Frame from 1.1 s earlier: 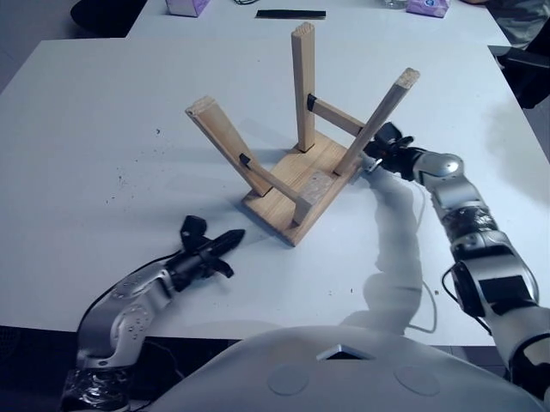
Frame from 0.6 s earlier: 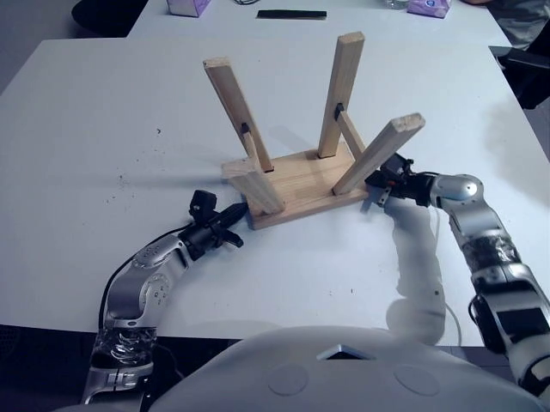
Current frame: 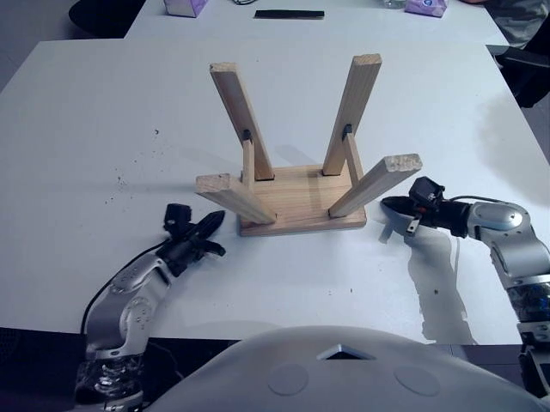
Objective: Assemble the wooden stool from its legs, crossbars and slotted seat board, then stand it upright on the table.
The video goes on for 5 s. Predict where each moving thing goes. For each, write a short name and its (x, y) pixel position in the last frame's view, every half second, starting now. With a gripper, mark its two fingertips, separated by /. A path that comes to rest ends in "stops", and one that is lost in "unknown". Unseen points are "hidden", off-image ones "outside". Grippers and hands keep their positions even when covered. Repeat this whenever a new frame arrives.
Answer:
wooden stool: (305, 163) (305, 164) (306, 164) (306, 164) (309, 161) (308, 165) (308, 166) (308, 166) (307, 165) (306, 157) (308, 120)
left gripper: (223, 210)/(225, 213) (228, 215)/(231, 217) (234, 219)/(236, 222) (237, 222)/(239, 225) (229, 219)/(230, 224) (223, 214)/(225, 218) (215, 226)/(221, 236) (225, 214)/(237, 238) (240, 209)/(251, 237) (251, 205)/(260, 226) (247, 167)/(255, 179)
right gripper: (382, 200)/(382, 203) (376, 206)/(376, 209) (371, 213)/(371, 216) (371, 218)/(371, 221) (393, 217)/(392, 221) (396, 209)/(396, 213) (396, 212)/(394, 225) (384, 209)/(380, 238) (370, 207)/(363, 235) (362, 198)/(359, 214) (379, 147)/(378, 151)

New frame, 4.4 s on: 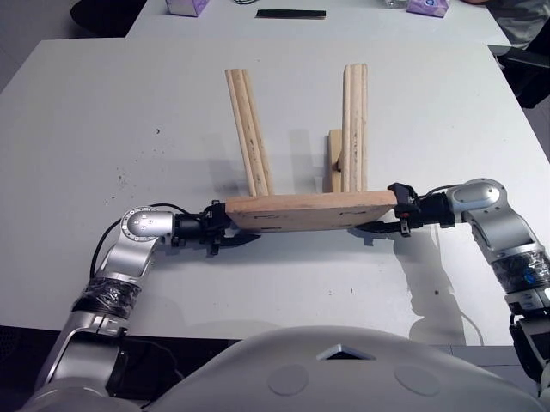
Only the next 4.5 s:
wooden stool: (306, 165) (308, 128) (310, 91) (306, 68) (293, 65) (297, 86) (301, 84) stops
left gripper: (252, 212)/(261, 235) (247, 175)/(256, 188) (243, 137)/(251, 141) (232, 96)/(236, 88) (209, 50)/(205, 27) (216, 82)/(213, 58) (146, 91)/(139, 54) (143, 132)/(172, 113) (153, 133)/(190, 122) (161, 128)/(198, 119)
right gripper: (359, 209)/(355, 227) (375, 157)/(374, 163) (392, 106)/(394, 100) (393, 67)/(397, 50) (371, 47)/(376, 21) (368, 81)/(373, 57) (421, 42)/(442, 0) (428, 103)/(397, 94) (414, 118)/(374, 115) (402, 120)/(363, 117)

